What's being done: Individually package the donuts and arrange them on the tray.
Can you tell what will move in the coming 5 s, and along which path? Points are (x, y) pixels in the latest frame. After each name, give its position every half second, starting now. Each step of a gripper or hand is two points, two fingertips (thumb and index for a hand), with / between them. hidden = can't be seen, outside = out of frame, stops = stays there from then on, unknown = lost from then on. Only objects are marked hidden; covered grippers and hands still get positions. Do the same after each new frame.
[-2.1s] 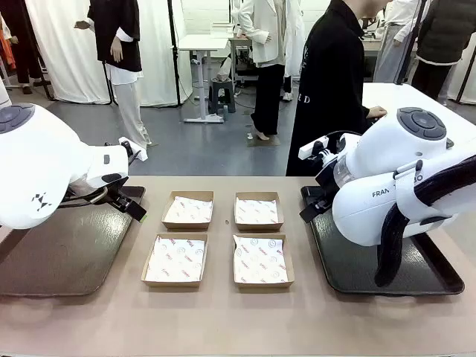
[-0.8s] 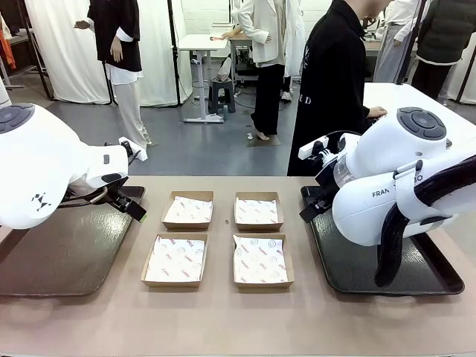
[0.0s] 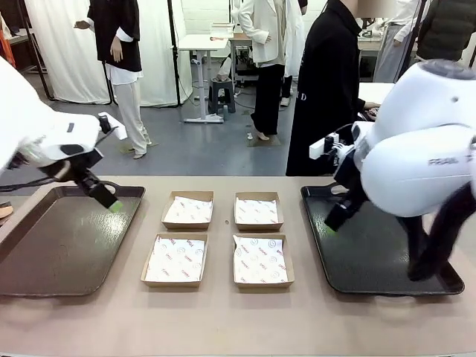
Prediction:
small black serving tray: (387, 118) (384, 115) (371, 112) (327, 114) (283, 116) (245, 123) (235, 140) (225, 138) (215, 146) (211, 147) (215, 145)
yellow frosted donut: hidden (395, 113) (382, 115) (328, 115) (273, 115) (228, 120) (214, 138) (201, 137) (191, 146) (189, 148) (193, 145)
chocolate sprinkled donut: (374, 113) (368, 110) (356, 110) (311, 108) (266, 106) (232, 110) (222, 126) (209, 123) (197, 130) (193, 131) (196, 128)
red frosted donut: hidden (395, 106) (393, 109) (347, 112) (300, 115) (260, 123) (251, 141) (243, 139) (235, 147) (232, 149) (236, 146)
purple drizzled donut: hidden (367, 103) (367, 103) (330, 105) (293, 107) (263, 114) (258, 129) (249, 126) (237, 130) stops
hand on the left: (376, 105)/(380, 107) outside (359, 120)/(355, 128) (304, 116)/(299, 123) (249, 111)/(244, 118) (207, 112)/(200, 116) (193, 131)/(186, 131) (174, 130)/(168, 130) (162, 138)/(156, 139) (158, 140)/(152, 141) (162, 137)/(156, 138)
hand on the right: outside (365, 97)/(375, 97) (376, 99)/(385, 103) (344, 105)/(352, 109) (312, 111)/(320, 116) (286, 123)/(292, 127) (283, 139)/(290, 143) (278, 137)/(286, 141) (268, 141)/(276, 144) stops
robot's left gripper: (120, 209)/(99, 189) (82, 219)/(62, 199) (90, 218)/(71, 198) (72, 186)/(70, 197) outside/(8, 191) outside outside outside stops
robot's right gripper: (350, 208)/(326, 229) (384, 214)/(361, 237) (379, 217)/(356, 239) (377, 224)/(366, 220) (422, 226)/(433, 195) (450, 228)/(460, 196) (456, 228)/(467, 195) stops

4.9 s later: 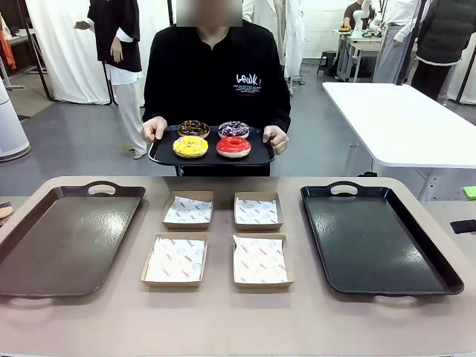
small black serving tray: (213, 146) (227, 140) (233, 137) (232, 135) (231, 134) (231, 134) (232, 134) (232, 132) stops
yellow frosted donut: (190, 147) (205, 141) (213, 137) (211, 135) (210, 134) (211, 133) (212, 134) (212, 132) stops
chocolate sprinkled donut: (193, 129) (207, 125) (214, 122) (213, 121) (212, 119) (212, 119) (213, 120) (213, 119) stops
red frosted donut: (234, 147) (246, 141) (253, 138) (251, 136) (250, 135) (250, 135) (251, 135) (252, 133) stops
purple drizzled donut: (234, 130) (246, 125) (253, 123) (251, 122) (250, 121) (250, 121) (250, 121) stops
hand on the left: (158, 138)/(152, 139) (174, 133)/(169, 134) (183, 130)/(177, 131) (181, 128)/(176, 130) (180, 126)/(175, 128) (180, 125)/(175, 128) (181, 126)/(176, 129) (183, 125)/(177, 128) (184, 123)/(178, 126) stops
hand on the right: (265, 141)/(271, 144) (276, 135)/(283, 139) (284, 131)/(290, 135) (284, 130)/(289, 136) (282, 127)/(286, 134) (283, 125)/(286, 133) stops
robot's left gripper: outside outside outside (66, 172)/(43, 198) (135, 210)/(99, 218) (147, 233)/(111, 232) (165, 243)/(130, 241) (168, 243)/(133, 241) (166, 246)/(131, 244) (163, 262)/(133, 261) (161, 261)/(143, 261)

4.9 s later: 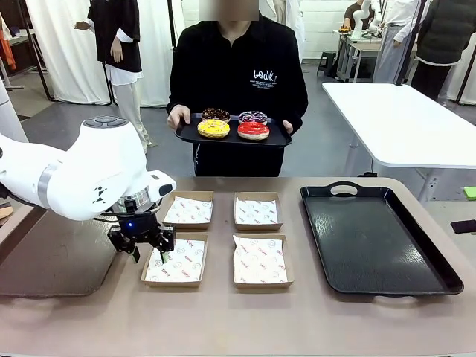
paper-lined cardboard box: (176, 260) (176, 260) (180, 237) (184, 215) (181, 185) stops
yellow frosted donut: (213, 129) (214, 129) (214, 127) (214, 125) (216, 125) (217, 125) (212, 131) (205, 139) (187, 180) stops
hand on the left: (187, 123)/(178, 126) (189, 122)/(178, 125) (187, 119)/(178, 123) (184, 116)/(178, 120) (206, 112)/(213, 111) (219, 117)/(230, 122) (216, 124)/(227, 133) (209, 132)/(221, 142) (210, 183)/(193, 189) (210, 155)/(199, 163) (179, 126)/(173, 133)
robot's left gripper: (165, 261)/(138, 261) (157, 262)/(147, 262) (153, 260)/(153, 260) (158, 222)/(157, 222) (154, 178)/(154, 178) stops

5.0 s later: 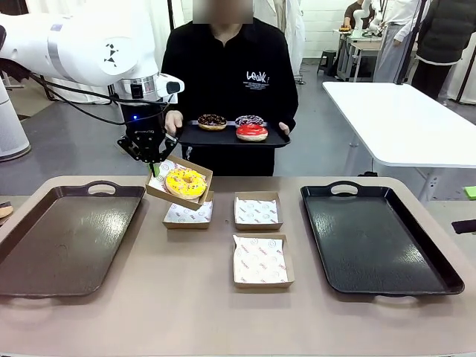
paper-lined cardboard box: (179, 183) (175, 181) (171, 180) (135, 165) (86, 169) (69, 187) (69, 188) (69, 188) (53, 202) (40, 232) (45, 239)
yellow frosted donut: (186, 183) (182, 182) (178, 181) (142, 167) (95, 172) (78, 190) (79, 191) (79, 191) (61, 205) (49, 234) (54, 242)
hand on the left: (179, 126)/(173, 133) (180, 127)/(174, 134) (181, 128)/(175, 135) (185, 126)/(178, 132) (186, 123)/(179, 129) (184, 121)/(178, 126) (184, 121)/(178, 126) (185, 121)/(178, 126) (187, 123)/(179, 128) stops
robot's left gripper: (155, 176)/(155, 176) (155, 176)/(155, 176) (151, 175)/(150, 175) (109, 159)/(109, 159) (61, 165)/(60, 165) (45, 181)/(44, 181) (45, 182)/(45, 182) (45, 183)/(45, 182) (24, 199)/(24, 199) (11, 228)/(10, 228) (14, 235)/(14, 235)
robot's right gripper: (457, 229)/(467, 196) (457, 229)/(468, 196) (451, 227)/(461, 194) (420, 208)/(405, 177) (366, 209)/(335, 189) (343, 228)/(308, 213) (342, 230)/(307, 215) (343, 232)/(307, 218) (321, 258)/(283, 249) (312, 269)/(276, 260) (307, 271)/(271, 265)

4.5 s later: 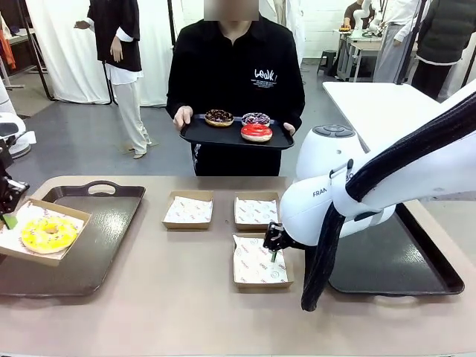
paper-lined cardboard box: (40, 232) (45, 239) (51, 247) (61, 247) (69, 244) (71, 246) (73, 247) (76, 249) (76, 250) (76, 254) (76, 255)
yellow frosted donut: (49, 234) (54, 242) (60, 249) (70, 250) (79, 248) (81, 249) (83, 250) (86, 253) stops
robot's left gripper: (11, 228)/(10, 228) (14, 235)/(14, 235) (20, 245)/(20, 245) (35, 246)/(35, 246) (45, 241)/(45, 241) (48, 243)/(48, 243) (49, 245)/(48, 245) (52, 248)/(52, 248) (67, 245)/(34, 243) (71, 244)/(33, 242) (71, 243)/(33, 241)
robot's right gripper: (312, 269)/(276, 260) (307, 271)/(271, 265) (309, 265)/(271, 262) (313, 262)/(275, 260) (312, 264)/(275, 262) (312, 264)/(274, 262) (311, 264)/(274, 262) (311, 264)/(274, 262) (303, 267)/(282, 266) (297, 269)/(285, 269) (292, 268)/(291, 268)

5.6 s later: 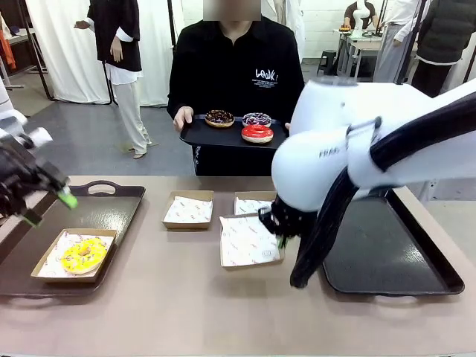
paper-lined cardboard box: (251, 241) (253, 199) (254, 157) (257, 141) stops
small black serving tray: (237, 133) (237, 133) (237, 133) (237, 133) (237, 133) (235, 132) (233, 134) (232, 136) (228, 137) stops
chocolate sprinkled donut: (219, 118) (219, 119) (219, 119) (219, 120) (218, 113) (234, 99) (241, 113) (247, 128) (252, 139) stops
purple drizzled donut: (257, 120) (256, 121) (256, 121) (257, 121) (256, 121) (254, 120) (253, 122) (251, 124) (248, 125) stops
hand on the left: (189, 122)/(181, 128) (200, 114)/(193, 120) (211, 105)/(205, 113) (226, 114)/(232, 121) (225, 111)/(234, 114) (239, 97)/(250, 94) (218, 109)/(223, 109) (198, 121)/(196, 123) (178, 130)/(173, 135) (173, 131)/(167, 135) (174, 130)/(168, 134)
robot's left gripper: (71, 206)/(40, 223) (25, 152)/(7, 185) outside outside outside stops
robot's right gripper: (283, 244)/(282, 244) (294, 179)/(294, 179) (282, 146)/(281, 146) (285, 142)/(285, 142) stops

